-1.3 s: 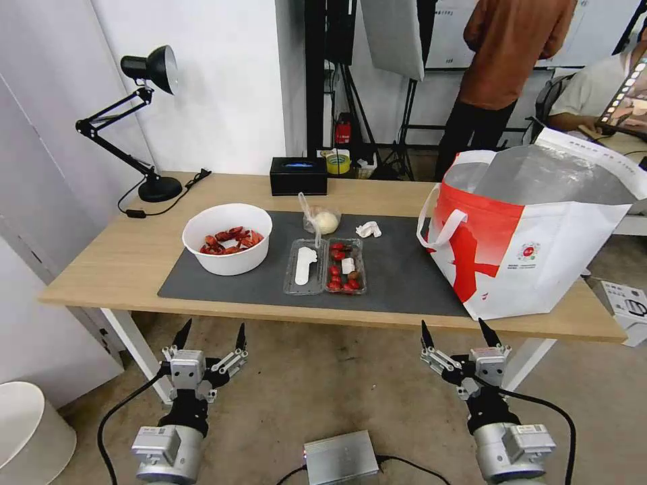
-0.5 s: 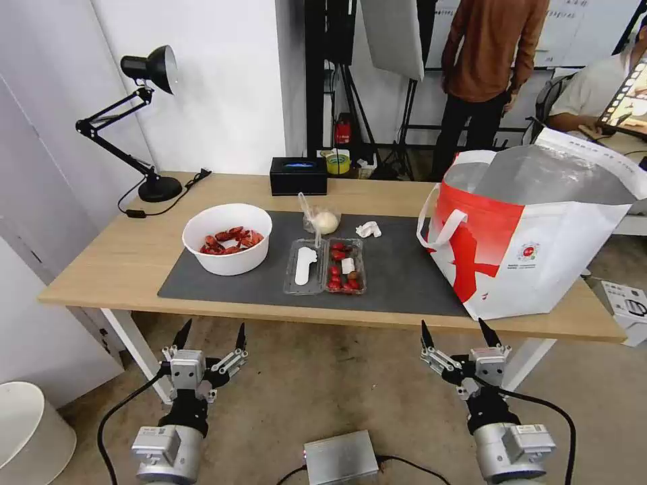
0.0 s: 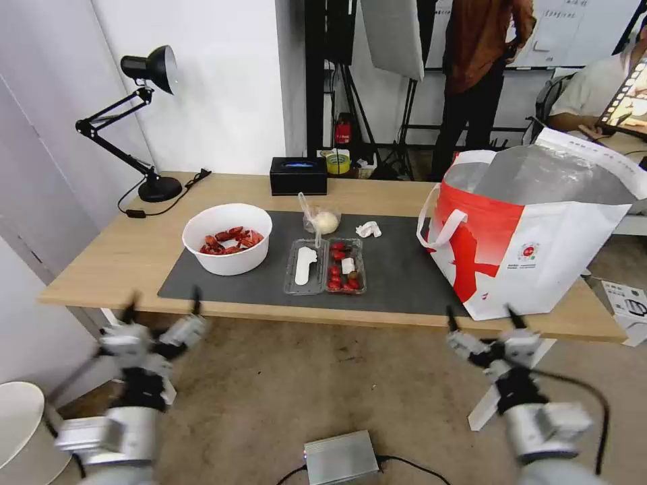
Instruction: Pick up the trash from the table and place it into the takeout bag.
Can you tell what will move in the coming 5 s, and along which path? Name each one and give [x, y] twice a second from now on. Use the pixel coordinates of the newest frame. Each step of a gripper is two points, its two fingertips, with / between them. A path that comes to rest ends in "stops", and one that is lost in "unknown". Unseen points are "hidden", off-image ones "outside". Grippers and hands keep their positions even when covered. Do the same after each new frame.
robot's left gripper: [139, 297]/[201, 291] [157, 295]/[213, 293] [163, 302]/[216, 300] [233, 313]/[276, 312] [284, 317]/[315, 304] [307, 299]/[330, 276] [314, 300]/[336, 275] [310, 301]/[332, 274] [309, 297]/[331, 270] [306, 290]/[329, 266] [305, 277]/[330, 256]
robot's right gripper: [505, 308]/[448, 310] [523, 266]/[466, 270] [474, 270]/[425, 276] [466, 271]/[419, 279] [466, 273]/[419, 281] [473, 271]/[426, 278] [478, 270]/[431, 276] [474, 269]/[428, 275] [473, 271]/[428, 277] [472, 274]/[427, 279] [467, 276]/[422, 281]

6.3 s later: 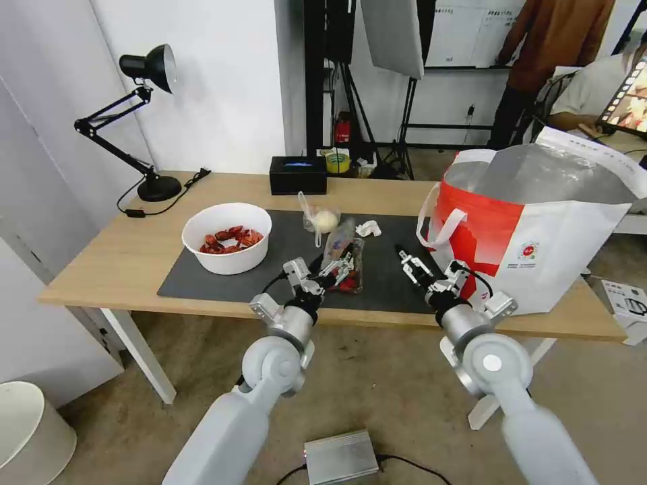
robot's left gripper: [322, 257]/[351, 245] [328, 259]/[359, 251] [336, 265]/[369, 265] [328, 262]/[360, 268] [339, 268]/[349, 271] [347, 273]/[347, 273] [350, 269]/[350, 269] [350, 272]/[350, 272] stops
robot's right gripper: [416, 269]/[395, 249] [405, 262]/[391, 237] [393, 262]/[382, 235] [390, 261]/[379, 235] [382, 262]/[372, 237] [382, 272]/[369, 249] [376, 274]/[362, 251] [371, 271]/[358, 248] [367, 271]/[353, 248] [359, 270]/[350, 256] [352, 266]/[351, 265]

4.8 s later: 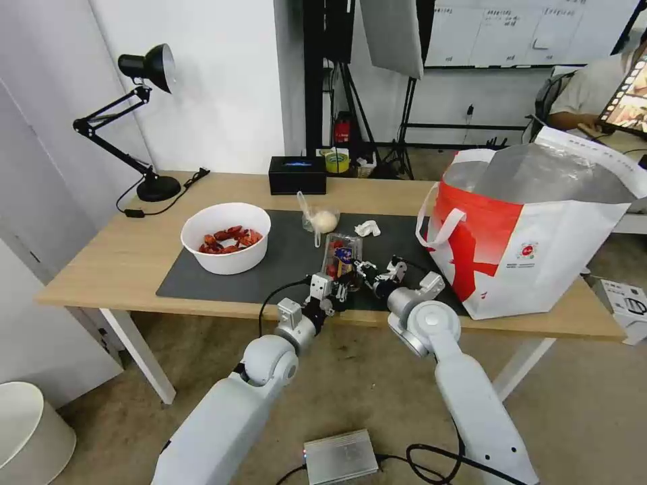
clear plastic box of cherry tomatoes: [342, 263] [343, 263] [344, 260] [342, 249] [346, 209] [378, 175] [426, 156] [484, 139] [548, 141] [576, 147] [578, 156]
robot's left gripper: [353, 273]/[353, 273] [353, 272]/[353, 272] [340, 256]/[341, 257] [299, 264]/[299, 264] [292, 266]/[292, 266] [284, 270]/[284, 270] [284, 275]/[284, 275] [290, 281]/[290, 281] [295, 286]/[295, 286] [293, 286]/[293, 286] [286, 277]/[286, 277]
robot's right gripper: [354, 268]/[350, 263] [353, 264]/[352, 264] [355, 259]/[354, 259] [352, 247]/[352, 246] [353, 216]/[352, 215] [365, 158]/[365, 158] [419, 137]/[419, 136] [498, 133]/[498, 132] [577, 132]/[577, 132] [607, 140]/[607, 140] [610, 151]/[610, 150]

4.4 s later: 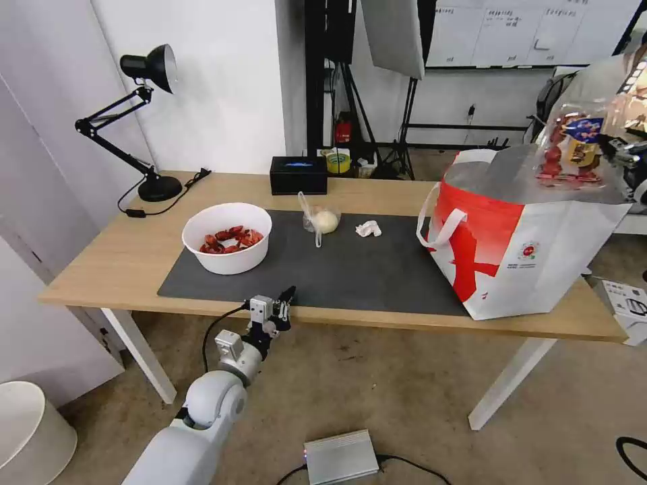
clear plastic box of cherry tomatoes: [575, 145] [577, 154] [579, 162] hidden hidden hidden hidden hidden hidden hidden hidden
robot's left gripper: [294, 287]/[294, 287] [288, 279]/[288, 279] [280, 273]/[280, 273] [266, 272]/[277, 274] [247, 270]/[280, 278] [228, 272]/[269, 280] [214, 274]/[256, 281] [208, 279]/[251, 286] [199, 282]/[244, 288] [188, 289]/[234, 295] [185, 289]/[231, 294]
robot's right gripper: [602, 139]/[602, 139] [609, 146]/[609, 146] [607, 158]/[607, 157] [601, 171]/[600, 150] [609, 170]/[602, 124] [574, 187]/[544, 160] [538, 196]/[493, 187] [512, 226]/[460, 226] [495, 259]/[445, 260] [478, 291]/[430, 294] [472, 298]/[424, 298]

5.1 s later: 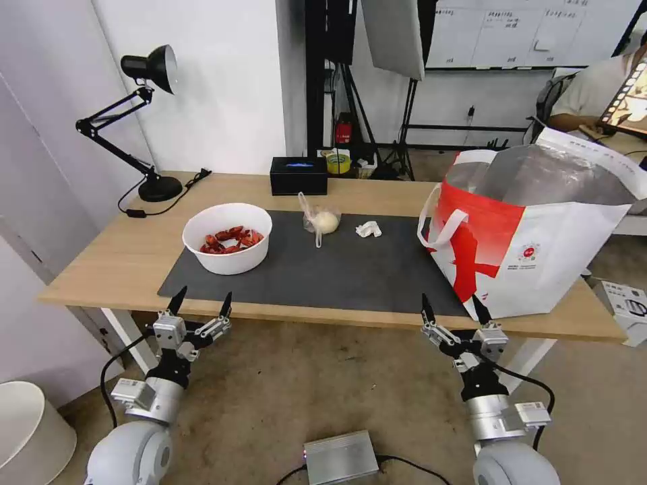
robot's right gripper: [472, 297]/[424, 297] [462, 287]/[416, 288] [441, 267]/[397, 267] [422, 250]/[381, 248] [400, 235]/[363, 229] [398, 221]/[364, 208] [394, 231]/[361, 215] [392, 232]/[361, 214] [397, 227]/[366, 211] [393, 230]/[362, 215] [391, 231]/[361, 216]

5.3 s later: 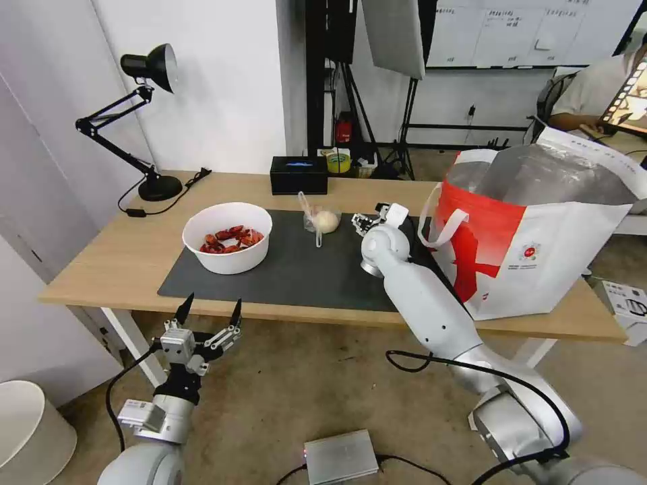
crumpled white tissue: [369, 229] [369, 229] [369, 229] [367, 226] [358, 216] [350, 189] [345, 153] [372, 131] [436, 131] [483, 147] [508, 165]
robot's left gripper: [191, 297]/[241, 302] [192, 299]/[241, 303] [194, 299]/[242, 303] [193, 299]/[241, 303] [193, 297]/[241, 301] [178, 296]/[226, 300] [162, 300]/[210, 302] [160, 303]/[207, 306] [167, 303]/[213, 306] [184, 300]/[229, 305] [188, 302]/[232, 307]
robot's right gripper: [389, 231]/[360, 217] [382, 228]/[368, 222] [378, 227]/[374, 225] [372, 222]/[372, 222] [367, 210]/[366, 210] [347, 190]/[347, 190] [338, 151]/[338, 151] [380, 115]/[379, 115] [449, 127]/[449, 127] [514, 135]/[514, 135] [528, 159]/[521, 156]

